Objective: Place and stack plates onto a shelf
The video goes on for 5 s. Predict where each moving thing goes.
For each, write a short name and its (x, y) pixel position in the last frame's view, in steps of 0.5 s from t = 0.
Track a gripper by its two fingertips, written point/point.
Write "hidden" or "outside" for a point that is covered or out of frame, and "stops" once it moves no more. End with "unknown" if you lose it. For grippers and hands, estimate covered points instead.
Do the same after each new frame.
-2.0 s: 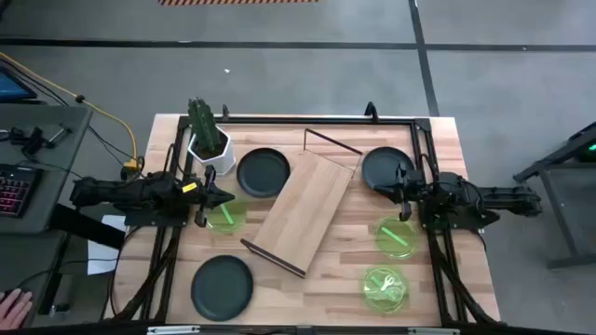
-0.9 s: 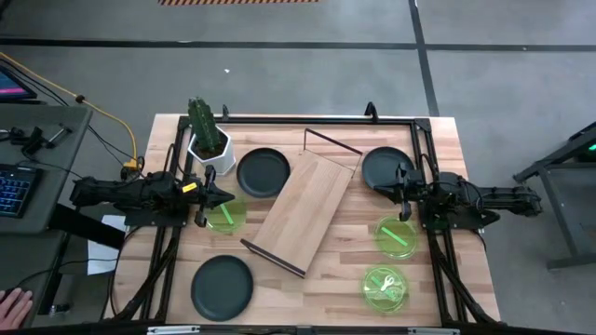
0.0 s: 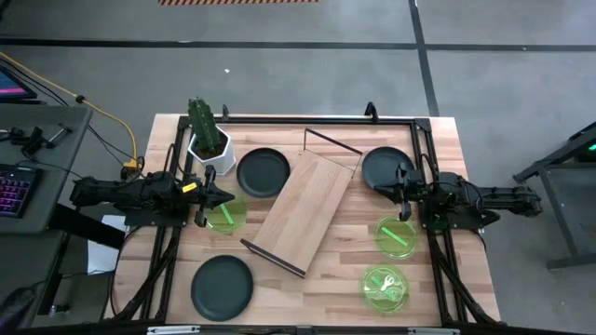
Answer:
robot's right gripper: (374, 189)/(374, 189) (374, 189)/(374, 189) (374, 189)/(374, 189) (374, 189)/(374, 189) (374, 189)/(374, 189) (374, 189)/(374, 189) (374, 189)/(374, 189) (374, 189)/(374, 189) (374, 189)/(374, 189) (381, 175)/(381, 175) (373, 193)/(377, 188)

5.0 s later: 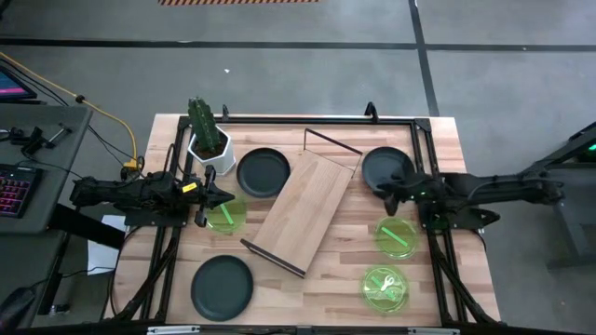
dark gray plate: (387, 170) (387, 170) (387, 170) (391, 169) (403, 154) (373, 117) (318, 159) (313, 179) (317, 176) (322, 177) (322, 177)
robot's right gripper: (373, 193)/(377, 188) (373, 192)/(378, 186) (372, 194)/(378, 187) (377, 190)/(378, 189) (385, 164)/(385, 164) (360, 137)/(360, 137) (311, 194)/(311, 194) (317, 203)/(317, 203) (318, 204)/(318, 204) (322, 209)/(322, 199) (343, 224)/(345, 213)

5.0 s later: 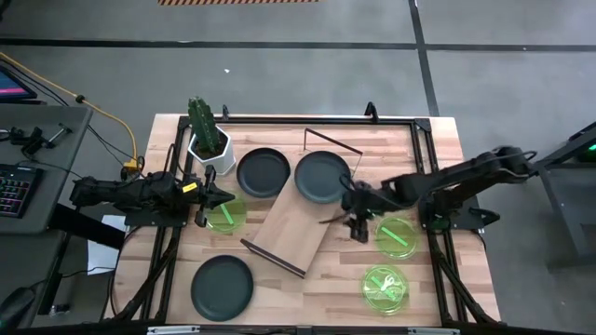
translucent green plate: (396, 237) (396, 237) (395, 237) (393, 234) (390, 224) (386, 220) (382, 216) stops
robot's right gripper: (343, 224)/(345, 213) (372, 234)/(380, 230) (370, 232)/(380, 229) (370, 226)/(379, 223) (369, 224)/(373, 223) (368, 220)/(368, 220) (363, 216)/(363, 216) (359, 226)/(361, 224) (355, 223)/(361, 216) (354, 220)/(360, 212) (362, 214)/(370, 208)

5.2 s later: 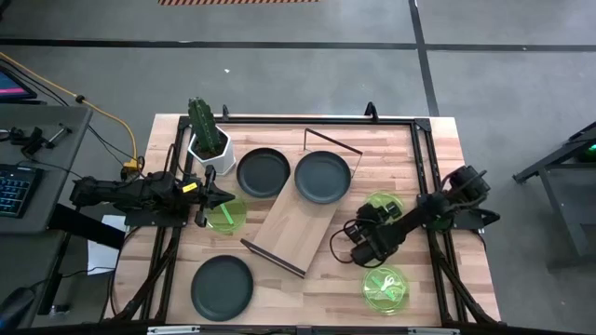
translucent green plate: (384, 211) (384, 211) (384, 210) (384, 210) (384, 205) (383, 205) (381, 207) (381, 207) (374, 210) (367, 215) (365, 219)
robot's right gripper: (362, 212)/(370, 207) (362, 210)/(371, 206) (361, 211)/(370, 208) (360, 212)/(368, 209) (364, 210)/(365, 209) (366, 210)/(366, 210) (372, 213)/(372, 213) (389, 201)/(391, 200) (381, 196)/(382, 196) (359, 214)/(359, 214) (377, 211)/(377, 210)

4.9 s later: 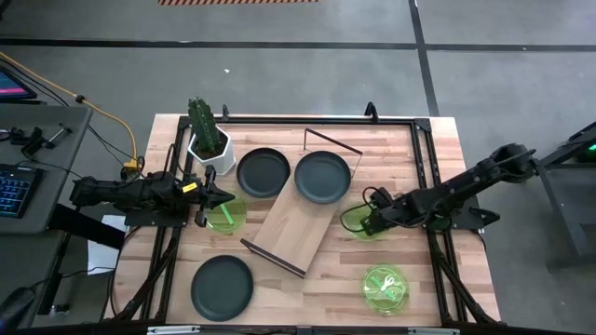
translucent green plate: (365, 219) (365, 219) (362, 217) (359, 215) (360, 230) (352, 240) (330, 235) (309, 229) (296, 226) (295, 228) (293, 231)
robot's right gripper: (371, 213)/(371, 213) (378, 203)/(384, 200) (373, 206)/(381, 204) (376, 207)/(377, 206) (373, 216)/(373, 216) (366, 220)/(366, 220) (347, 201)/(347, 201) (315, 212)/(315, 212) (311, 210)/(311, 210) (310, 211)/(311, 209) (316, 217)/(318, 210)

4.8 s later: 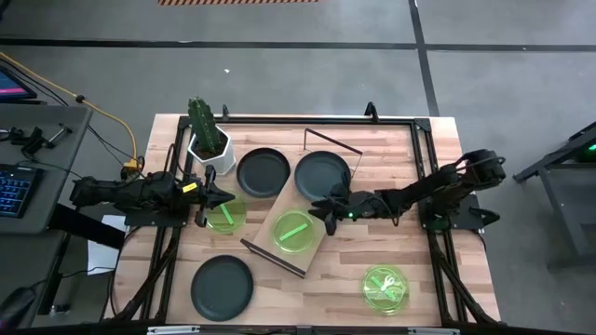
translucent green plate: (385, 288) (385, 288) (385, 288) (385, 288) (385, 288) (381, 290) (377, 292) (375, 295) (374, 296) (368, 283) (359, 262)
robot's right gripper: (309, 211)/(312, 205) (345, 247)/(346, 240) (370, 263)/(373, 255) (384, 263)/(387, 255) (382, 268)/(386, 260) (384, 266)/(385, 263) (385, 270)/(385, 270) (381, 257)/(381, 257) (374, 299)/(374, 299) (372, 292)/(372, 292) (361, 252)/(361, 252)

